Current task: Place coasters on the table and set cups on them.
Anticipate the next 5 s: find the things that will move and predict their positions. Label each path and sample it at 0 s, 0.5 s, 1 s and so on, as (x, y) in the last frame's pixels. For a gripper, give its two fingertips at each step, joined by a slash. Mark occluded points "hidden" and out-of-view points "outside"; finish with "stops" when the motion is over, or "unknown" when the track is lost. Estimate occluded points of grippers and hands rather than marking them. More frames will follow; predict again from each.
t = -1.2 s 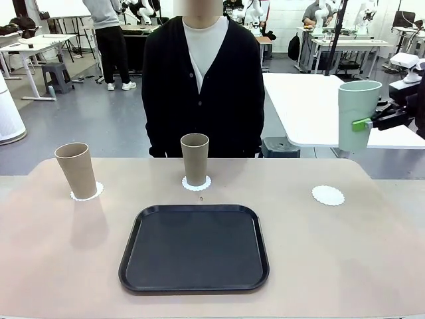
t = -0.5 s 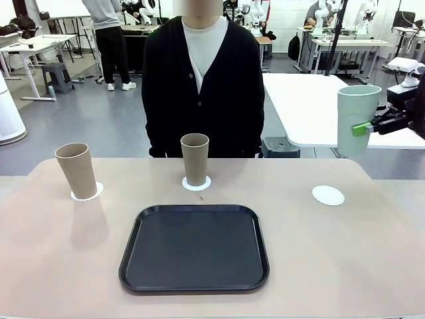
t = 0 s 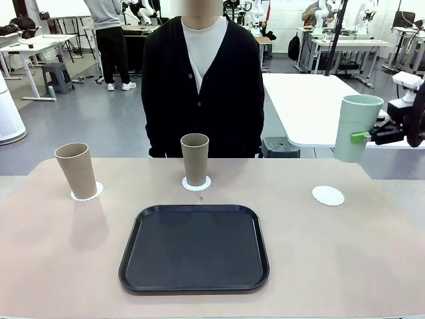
mint green cup: (356, 127) (351, 143) (345, 160) (340, 167) (337, 168) (337, 169) (337, 170) (338, 171) stops
robot's right gripper: (341, 128)/(352, 139) (341, 154)/(352, 165) (334, 163)/(341, 174) (327, 167)/(334, 178) (325, 166)/(331, 178) (325, 167)/(331, 179) (325, 168)/(331, 180) (325, 168)/(331, 180) (325, 170)/(332, 183) (325, 170)/(332, 185) (327, 174)/(335, 188)

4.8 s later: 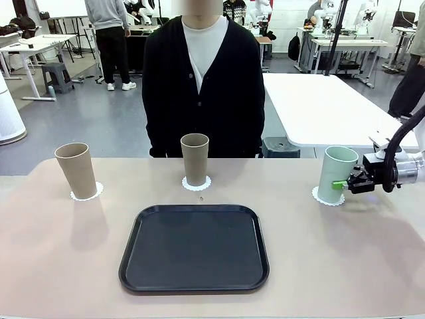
robot's right gripper: (325, 171)/(333, 186) (334, 176)/(341, 189) (347, 179)/(353, 190) (383, 175)/(387, 186) (383, 144)/(371, 153) (390, 140)/(372, 150) (387, 139)/(370, 148) (387, 140)/(370, 148) outside outside outside

